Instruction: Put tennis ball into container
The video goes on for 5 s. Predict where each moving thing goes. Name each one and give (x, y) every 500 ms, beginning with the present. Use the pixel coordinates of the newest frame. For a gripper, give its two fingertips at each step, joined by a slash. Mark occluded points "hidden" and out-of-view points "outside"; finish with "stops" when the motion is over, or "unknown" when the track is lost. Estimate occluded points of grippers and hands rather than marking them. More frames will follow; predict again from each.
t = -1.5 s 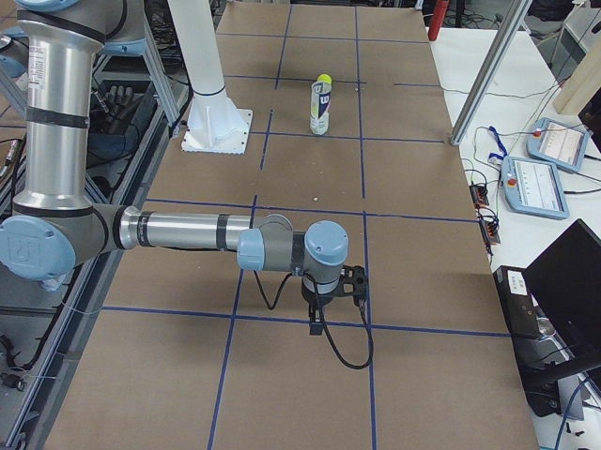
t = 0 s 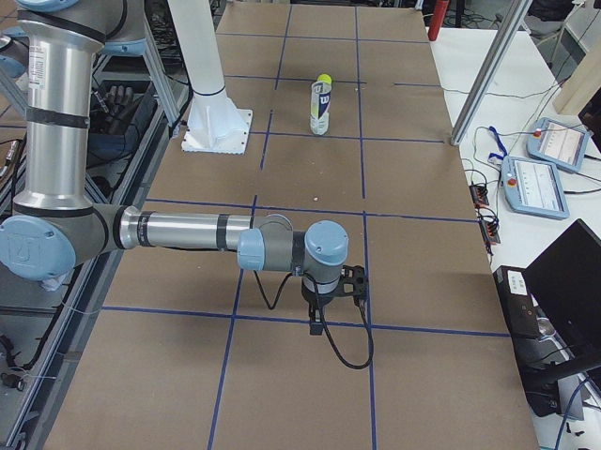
yellow tennis ball: (324, 82) (324, 82) (324, 82) (324, 82) (324, 82) (324, 82) (324, 82) (325, 77) (328, 65) (330, 58) (330, 57)
right gripper: outside (347, 12)/(347, 7) (343, 29)/(343, 23) (335, 56)/(335, 50) (328, 76)/(328, 69) (324, 81)/(324, 75) (323, 82)/(323, 76) (323, 80)/(323, 74) (327, 71)/(327, 64) (330, 63)/(330, 56) (330, 62)/(330, 55)

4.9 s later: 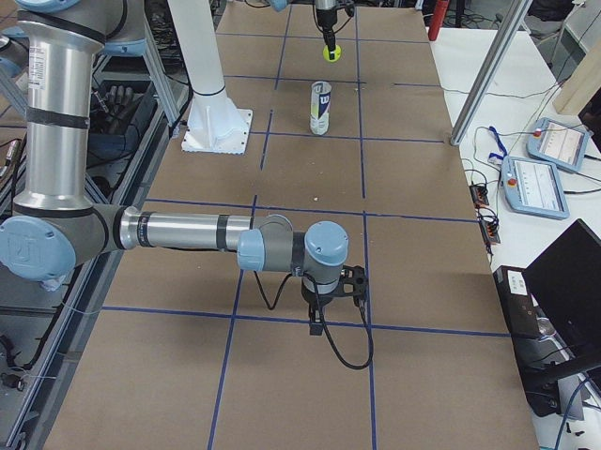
yellow tennis ball: (332, 53) (326, 72) (324, 76) (323, 80) (322, 85) (321, 90) stops
right gripper: (332, 57)/(332, 50) (326, 77)/(326, 70) (325, 82)/(325, 75) (328, 80)/(327, 72) (333, 72)/(332, 64) (338, 64)/(338, 56) outside outside outside outside outside

